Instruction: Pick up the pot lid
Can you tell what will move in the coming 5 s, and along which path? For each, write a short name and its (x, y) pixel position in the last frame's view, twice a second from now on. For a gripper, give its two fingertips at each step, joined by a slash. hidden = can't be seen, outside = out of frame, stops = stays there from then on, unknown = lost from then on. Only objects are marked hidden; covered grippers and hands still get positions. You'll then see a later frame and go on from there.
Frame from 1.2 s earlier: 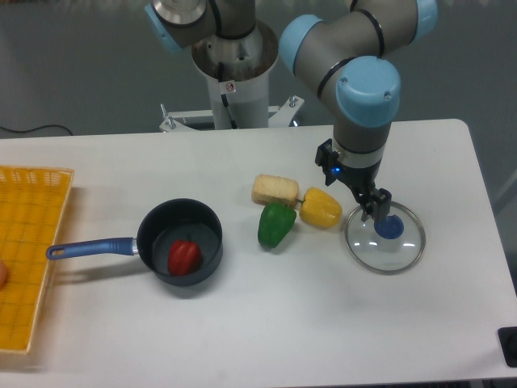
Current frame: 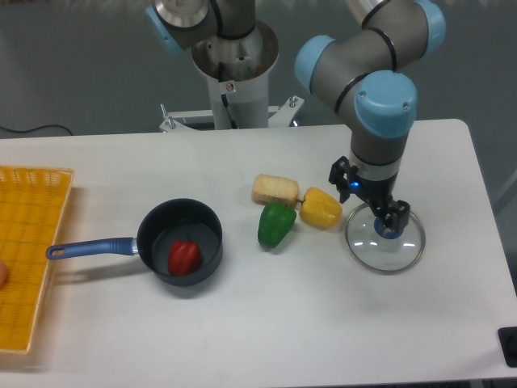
gripper: (383, 230)/(345, 202) (406, 231)/(362, 213) (415, 227)/(370, 223) (419, 226)/(375, 227) (416, 224)/(374, 226) (410, 225)/(369, 228) (408, 228)/(368, 231) (405, 230)/(367, 232) (404, 230)/(369, 233) stops

